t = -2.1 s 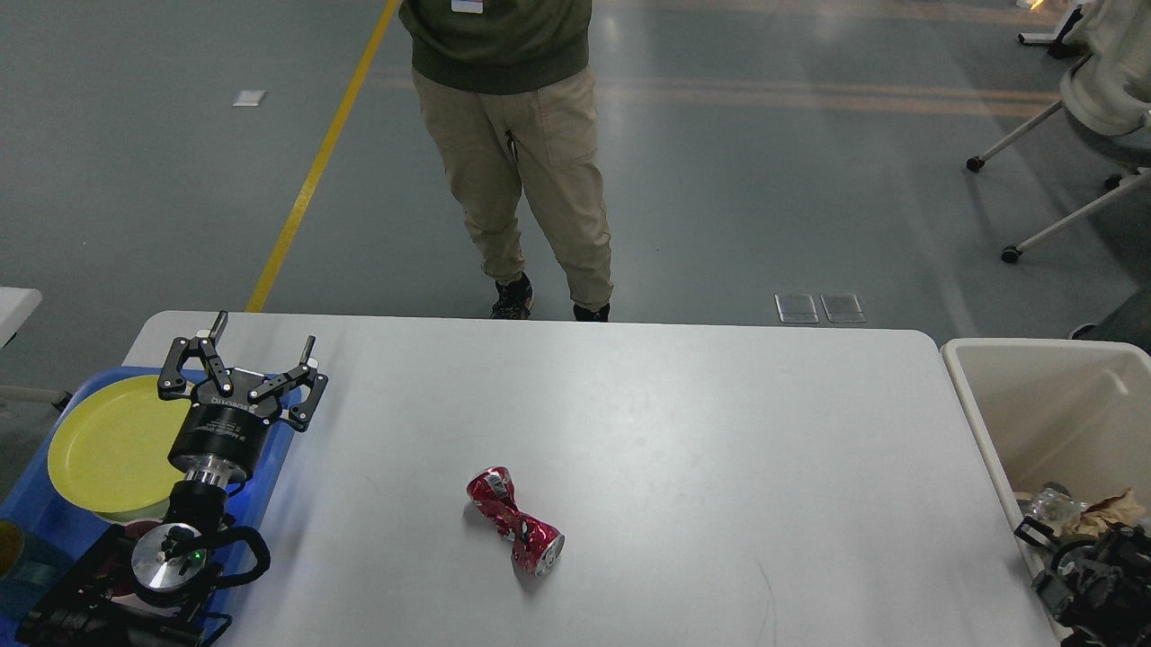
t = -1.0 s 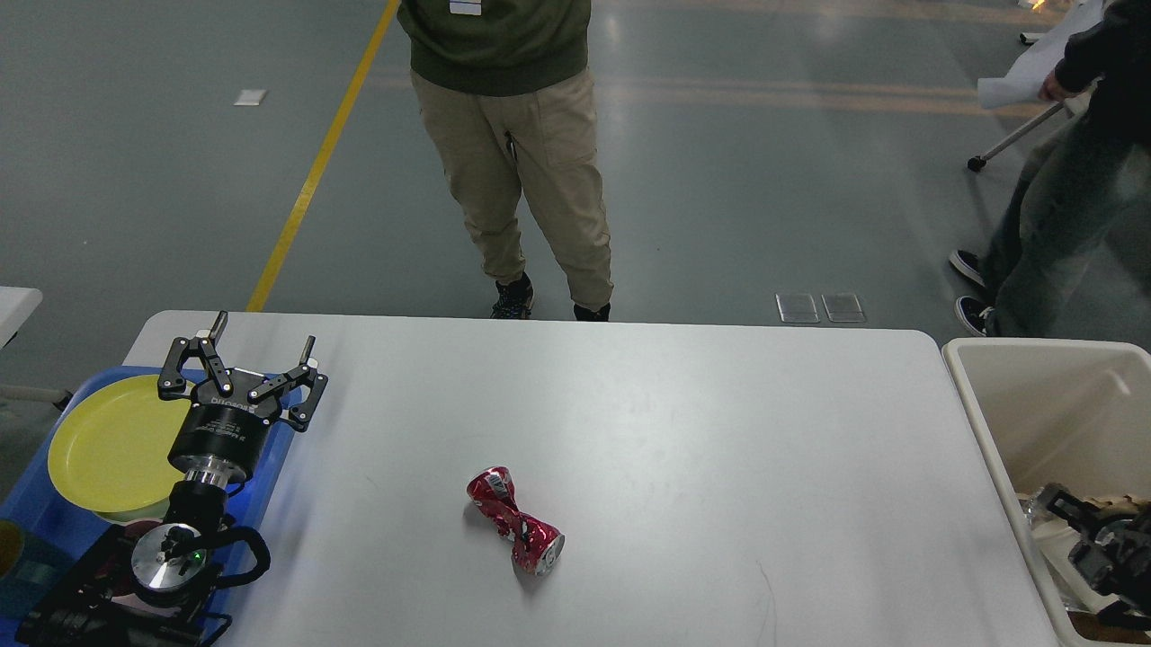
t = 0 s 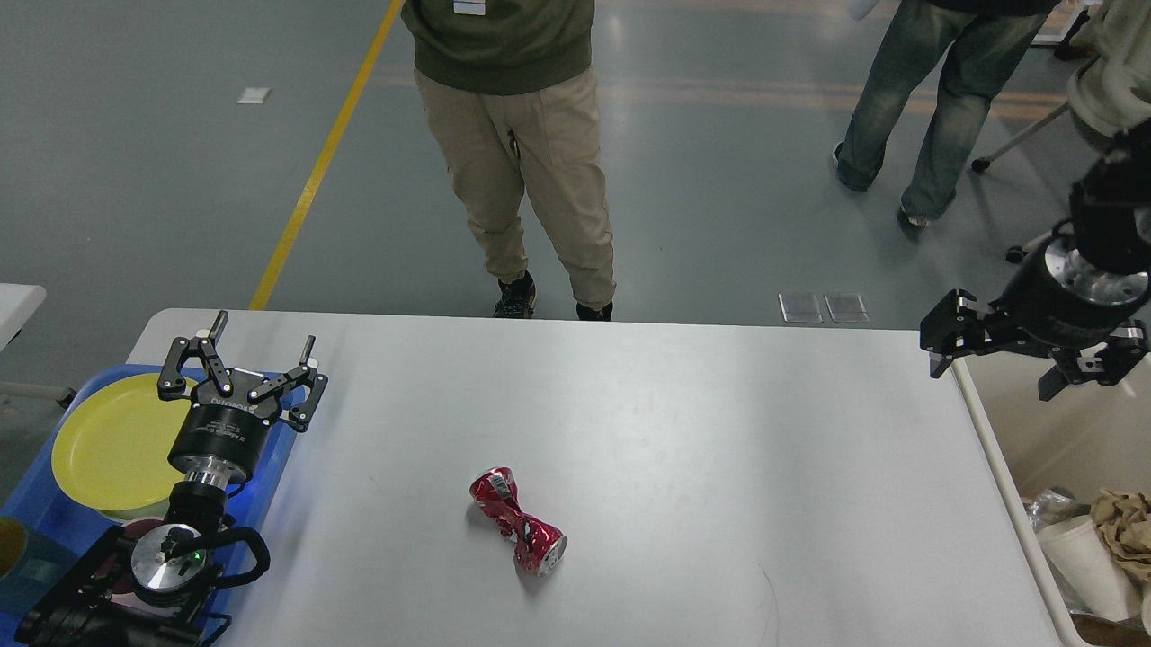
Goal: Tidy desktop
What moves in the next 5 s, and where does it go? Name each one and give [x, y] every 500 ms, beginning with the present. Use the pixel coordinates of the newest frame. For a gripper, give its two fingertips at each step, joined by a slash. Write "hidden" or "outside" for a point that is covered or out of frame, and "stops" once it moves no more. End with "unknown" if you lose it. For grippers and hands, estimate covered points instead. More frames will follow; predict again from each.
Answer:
crushed red can: [516, 519] [516, 519] [516, 519] [516, 519] [516, 519] [516, 519] [516, 519] [515, 520] [509, 523] [526, 499] [548, 466]
robot's right gripper: [945, 370]/[1045, 390] [883, 360]/[996, 369] [799, 355]/[897, 360] [551, 411]/[629, 400] [517, 498]/[579, 479] [515, 523]/[574, 514] [518, 536]/[576, 533] [527, 541]/[568, 539] [549, 544]/[549, 544] [564, 537]/[564, 537] [591, 488]/[591, 488]

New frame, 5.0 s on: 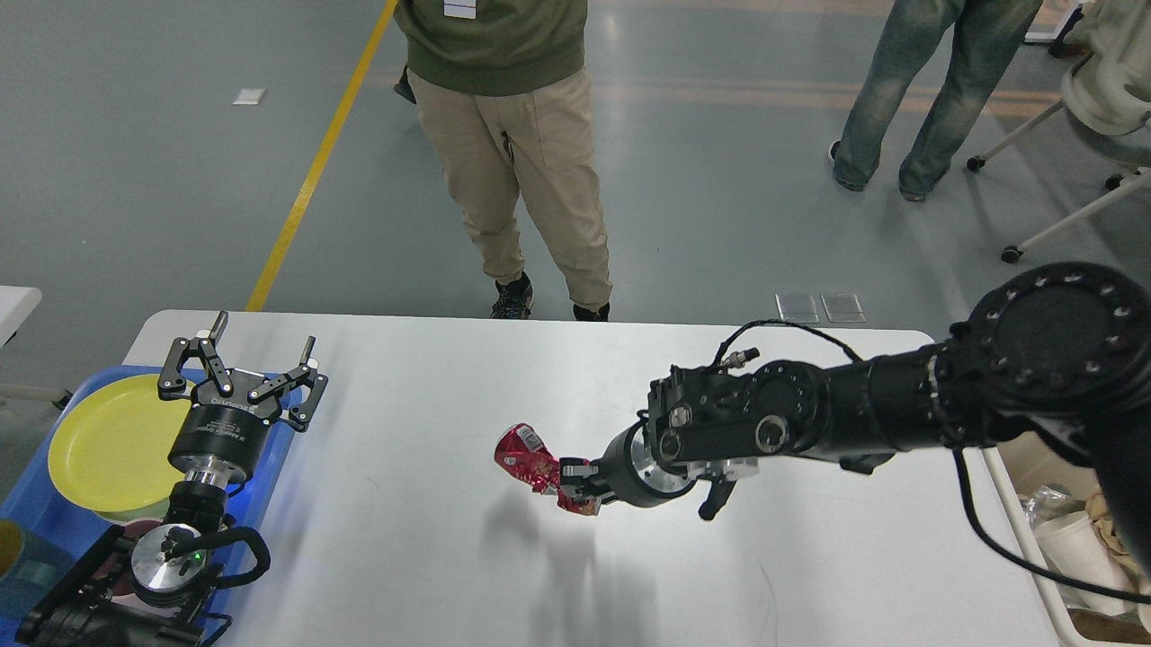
crushed red can: [547, 469] [628, 434] [665, 480] [653, 573] stops
robot's right gripper: [590, 491]/[590, 491] [676, 431]/[676, 431] [798, 392]/[798, 392] [802, 394]/[802, 394] [807, 344]/[914, 346] [865, 324]/[987, 327] [766, 375]/[870, 382] [690, 490]/[771, 501] [609, 549]/[681, 561] [611, 549]/[681, 561] [617, 558]/[672, 569]

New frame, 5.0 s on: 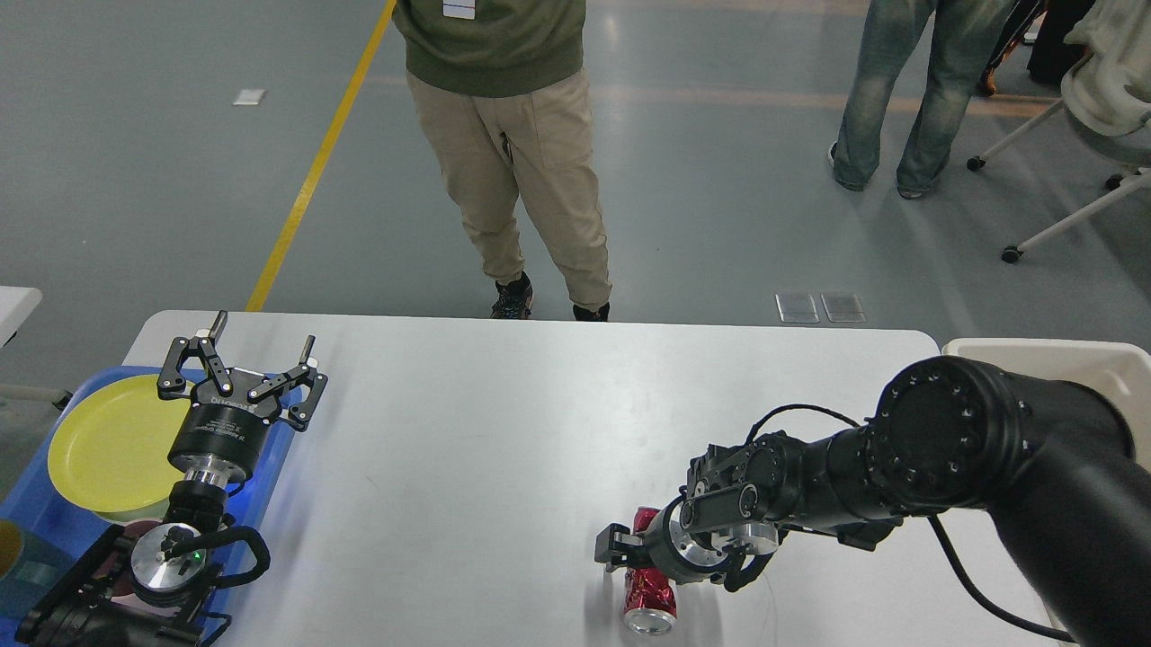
crushed red can: [649, 571] [664, 569] [681, 560] [739, 510] [816, 434] [929, 407] [1108, 455] [1135, 545] [1127, 548] [1091, 545] [1047, 545]
robot's right gripper: [617, 559]/[671, 569] [646, 570]/[646, 570] [656, 570]/[656, 570] [711, 529]/[711, 529] [774, 435]/[774, 435] [882, 409]/[882, 409] [1100, 454]/[1100, 454] [1132, 541]/[1132, 541] [1085, 529]/outside [1088, 516]/outside [1101, 480]/outside

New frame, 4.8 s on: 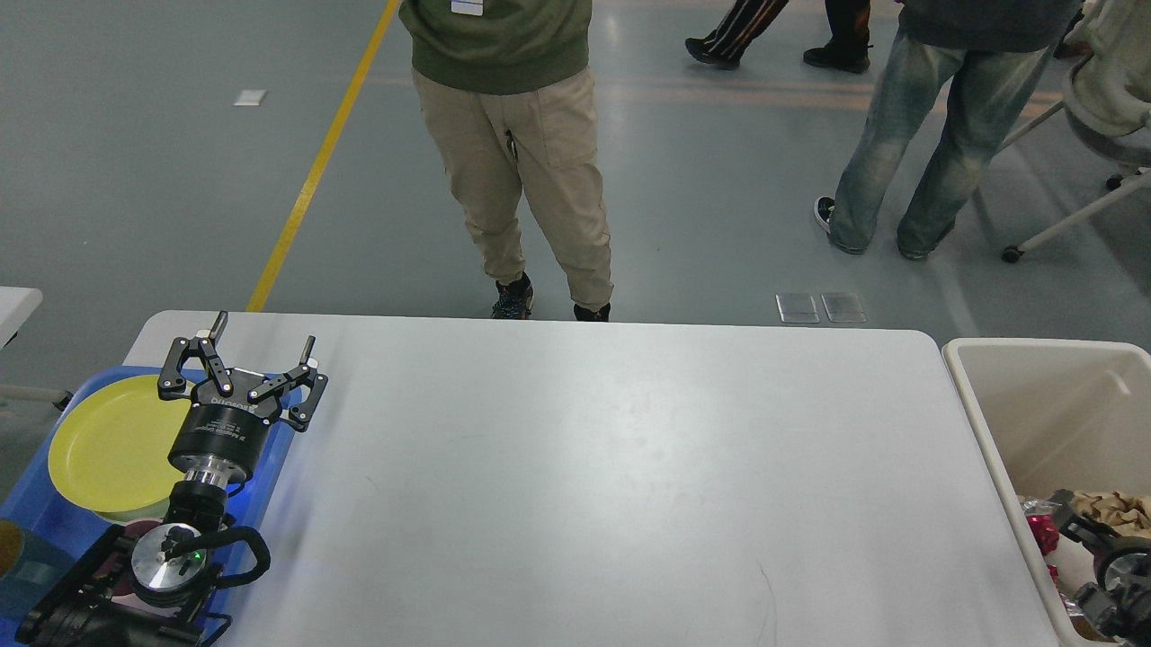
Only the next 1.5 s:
robot's right gripper: [1092, 513]/outside [1135, 397]/outside [1046, 268]/[972, 310] [936, 328]/[867, 363]

